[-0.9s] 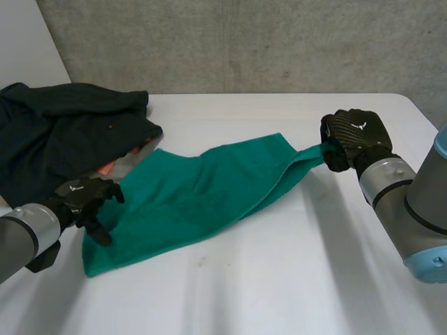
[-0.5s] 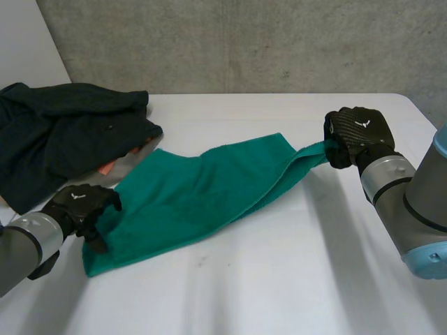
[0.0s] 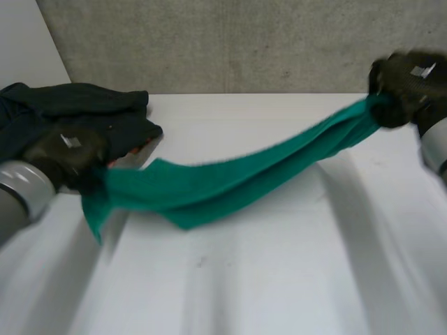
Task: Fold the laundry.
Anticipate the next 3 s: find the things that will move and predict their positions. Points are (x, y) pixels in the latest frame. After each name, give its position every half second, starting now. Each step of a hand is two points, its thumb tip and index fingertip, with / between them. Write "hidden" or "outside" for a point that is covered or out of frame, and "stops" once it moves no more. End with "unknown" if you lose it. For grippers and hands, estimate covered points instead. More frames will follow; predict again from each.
green towel: (227, 176) (231, 96) (226, 51) (229, 171) (225, 168) (227, 169) (230, 169)
left robot hand: (94, 191)/(102, 178) outside outside (126, 205)/(139, 172) (107, 228)/(123, 198) (115, 221)/(131, 193) (124, 214)/(139, 187)
right robot hand: (376, 112)/(374, 97) outside outside (355, 172)/(351, 161) (365, 150)/(362, 140) (363, 154)/(360, 143) (362, 158)/(359, 147)

